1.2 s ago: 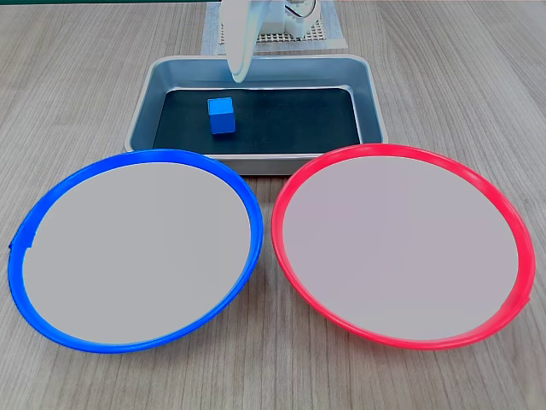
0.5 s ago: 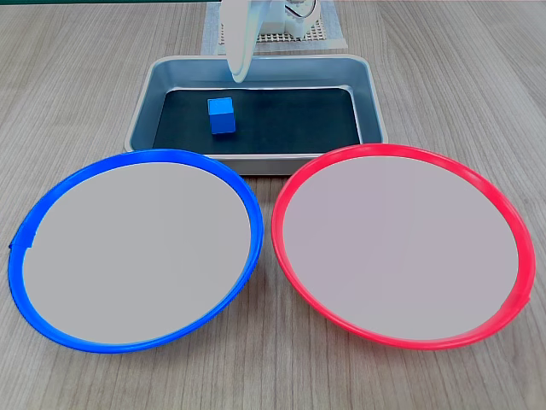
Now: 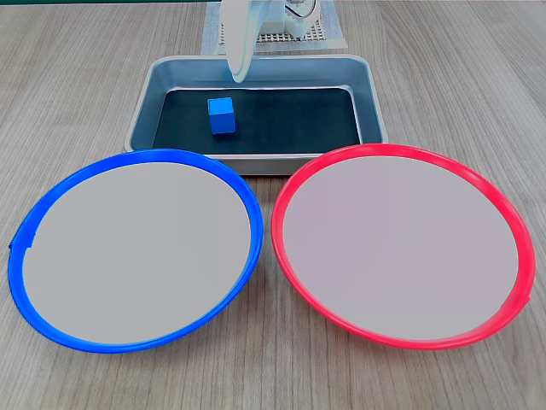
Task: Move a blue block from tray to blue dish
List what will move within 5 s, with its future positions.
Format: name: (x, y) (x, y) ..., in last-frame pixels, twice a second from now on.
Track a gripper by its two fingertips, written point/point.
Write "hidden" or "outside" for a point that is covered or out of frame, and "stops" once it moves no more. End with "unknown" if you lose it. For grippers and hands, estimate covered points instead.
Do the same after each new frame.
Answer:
blue block: (222, 115) (222, 115) (222, 115) (222, 115) (222, 116) (210, 140) (181, 200) (152, 260) (166, 277) (169, 280) (169, 280)
white gripper: (236, 74)/(239, 81) (239, 76)/(241, 82) (242, 77)/(244, 83) (241, 83)/(243, 86) (228, 111)/(227, 100) (206, 150)/(207, 130) (172, 207)/(180, 185) (138, 265)/(154, 239) (166, 108)/(171, 110) (217, 76)/(220, 83) (252, 75)/(253, 82)

